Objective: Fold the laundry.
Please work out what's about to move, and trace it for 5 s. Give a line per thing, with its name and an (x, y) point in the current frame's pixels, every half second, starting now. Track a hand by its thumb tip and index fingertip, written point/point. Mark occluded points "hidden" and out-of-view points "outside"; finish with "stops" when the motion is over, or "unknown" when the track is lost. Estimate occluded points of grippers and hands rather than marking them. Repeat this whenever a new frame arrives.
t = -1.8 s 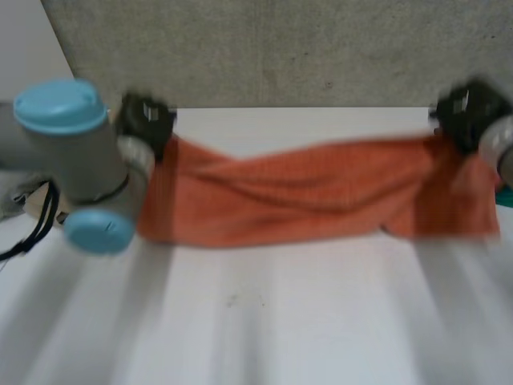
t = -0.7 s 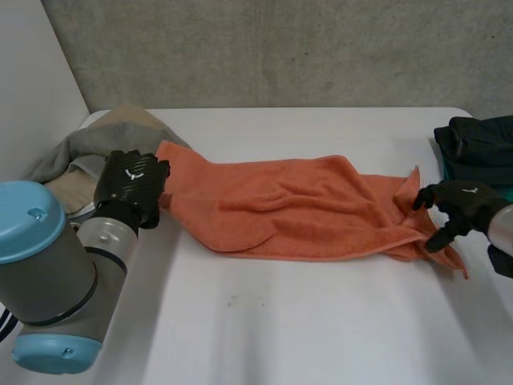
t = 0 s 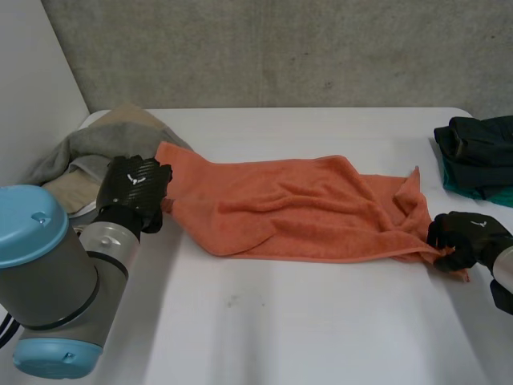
orange towel: (297, 211) (301, 163) (309, 227) (321, 10) (285, 176) (296, 228) (299, 237) (298, 230) (298, 230) (297, 228) (297, 226)
left hand: (155, 225)/(169, 184) (84, 140)/(91, 104) (143, 167)/(154, 140) (126, 28)/(132, 2) (151, 209)/(161, 180) (133, 250)/(149, 215) (138, 234)/(150, 201) (144, 222)/(161, 170) (146, 224)/(168, 170) (141, 197)/(155, 149) (149, 212)/(166, 152)
right hand: (440, 265)/(432, 242) outside (499, 186)/(471, 160) (508, 18)/(500, 2) (433, 202)/(414, 173) (458, 231)/(430, 200) (443, 212)/(419, 182) (434, 213)/(409, 166) (433, 250)/(401, 190) (452, 253)/(420, 190) (471, 245)/(451, 208)

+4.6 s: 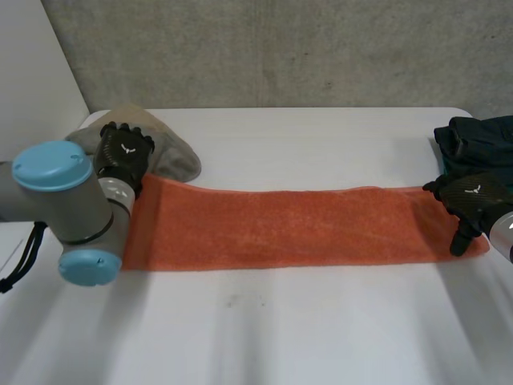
orange towel: (297, 227) (297, 226) (295, 231) (294, 236) (293, 240) (293, 240) (293, 240) (292, 239) (286, 241) (274, 247) (267, 251)
left hand: (139, 191)/(151, 143) (151, 217)/(170, 155) (182, 215)/(202, 149) (212, 213)/(235, 144) (235, 214)/(257, 146) (229, 224)/(246, 167) (240, 231)/(262, 163) (246, 254)/(265, 195) (191, 240)/(200, 181) (180, 230)/(190, 160) (195, 248)/(203, 174)
right hand: (457, 252)/(426, 188) (475, 243)/(458, 213) (420, 247)/(396, 203) (366, 250)/(335, 193) (329, 257)/(294, 189) (359, 274)/(327, 206) (364, 273)/(331, 207) (371, 273)/(338, 208) (353, 270)/(315, 207) (307, 257)/(258, 194) (291, 257)/(244, 195)

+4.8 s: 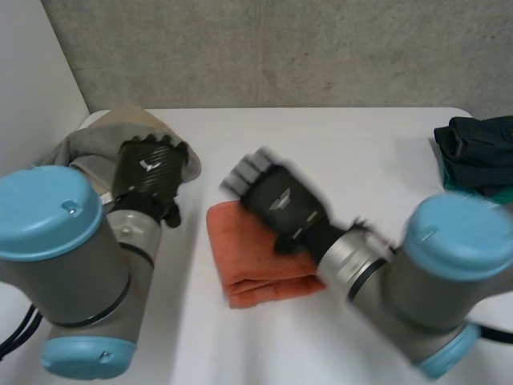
orange towel: (267, 251) (267, 252) (265, 251) (263, 248) (282, 225) (388, 180) (494, 135) stops
gray towel: (116, 164) (116, 164) (116, 164) (116, 164) (116, 164) (116, 164) (116, 164) (116, 164) (116, 164) (117, 165) (144, 174)
left hand: (174, 224)/(184, 147) (225, 285)/(232, 214) (235, 265)/(251, 192) (235, 235)/(261, 157) (240, 238)/(269, 157) (265, 238)/(304, 150) (291, 237)/(338, 144) (292, 210)/(338, 99) (171, 183)/(198, 98) (105, 174)/(119, 126) (151, 174)/(163, 137)
right hand: (280, 249)/(224, 186) (308, 269)/(274, 209) (303, 288)/(267, 226) (291, 295)/(252, 236) (284, 264)/(256, 225) outside outside outside (377, 229)/(341, 152) (381, 248)/(344, 174) (390, 265)/(354, 193)

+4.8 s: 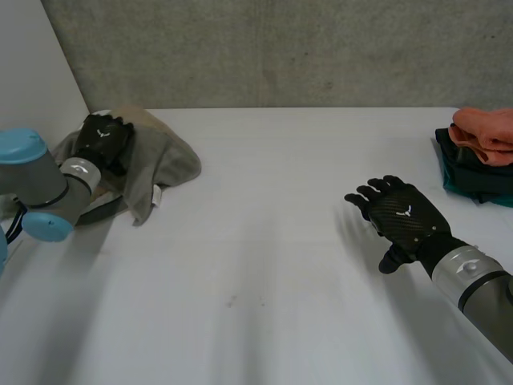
gray towel: (118, 165) (184, 186) (250, 207) (279, 227) (279, 238) (274, 237) (271, 236) (271, 236) (274, 236) (298, 236) (333, 245)
left hand: (120, 171)/(131, 134) (196, 180)/(210, 142) (273, 189)/(288, 149) (249, 210)/(269, 150) (184, 234)/(207, 161) (156, 249)/(180, 193) (136, 262)/(160, 221) (147, 269)/(169, 231) (159, 253)/(176, 225) (149, 233)/(170, 206) (159, 210)/(176, 183)
right hand: (385, 268)/(348, 197) (397, 260)/(364, 187) (409, 251)/(379, 177) (424, 261)/(395, 186) (426, 272)/(399, 203) (404, 265)/(385, 216) (385, 260)/(373, 227) (384, 263)/(370, 229) (383, 265)/(370, 231) (405, 245)/(386, 211) (440, 220)/(421, 192)

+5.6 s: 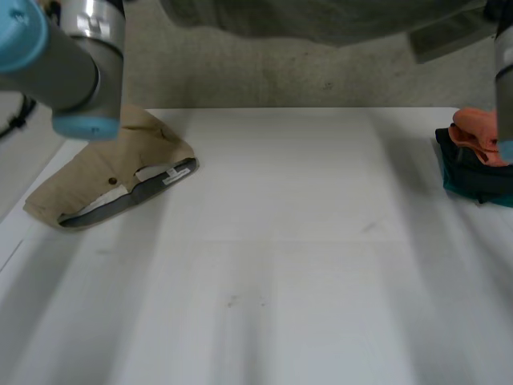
gray towel: (325, 12) (314, 136) (303, 260) (300, 238) (297, 215) (297, 215) (302, 242) (307, 239) (306, 236) stops
left hand: outside outside (124, 329)/(154, 290) (137, 287)/(160, 249) (149, 244)/(166, 208) (142, 249)/(159, 210) (122, 294)/(147, 253) (166, 224)/(178, 195) (183, 212)/(200, 163) (192, 186)/(207, 131) (190, 203)/(207, 140)
right hand: (493, 16)/(487, 2) (478, 158)/(462, 139) (463, 299)/(436, 275) (444, 280)/(426, 255) (424, 260)/(416, 236) (430, 258)/(420, 233) (461, 270)/(436, 244) (444, 231)/(420, 208) (443, 223)/(412, 174) (435, 178)/(418, 118) (447, 207)/(435, 161)

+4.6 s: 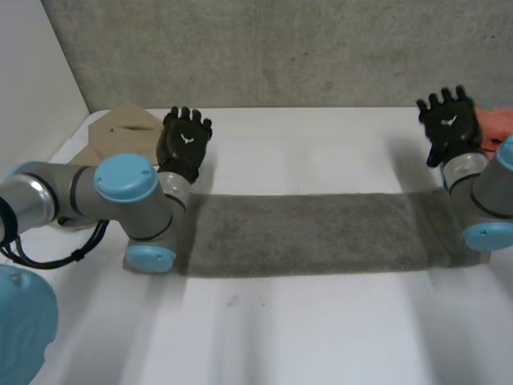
gray towel: (306, 234) (305, 234) (302, 236) (295, 242) (294, 247) (296, 252) (298, 257) (291, 259) (283, 259) (280, 262) (278, 261)
left hand: (193, 178)/(208, 123) (189, 211)/(207, 145) (184, 228)/(204, 155) (178, 225)/(198, 147) (176, 228)/(196, 148) (175, 235)/(195, 154) (175, 241)/(193, 160) (219, 256)/(234, 180) (268, 273)/(277, 205) (251, 256)/(264, 178) (251, 229)/(274, 143)
right hand: (432, 164)/(420, 103) (452, 220)/(440, 180) (410, 261)/(389, 228) (288, 281)/(247, 238) (270, 277)/(229, 234) (309, 260)/(279, 222) (348, 242)/(329, 209) (340, 251)/(319, 202) (324, 265)/(298, 199) (321, 287)/(287, 220) (313, 300)/(276, 230)

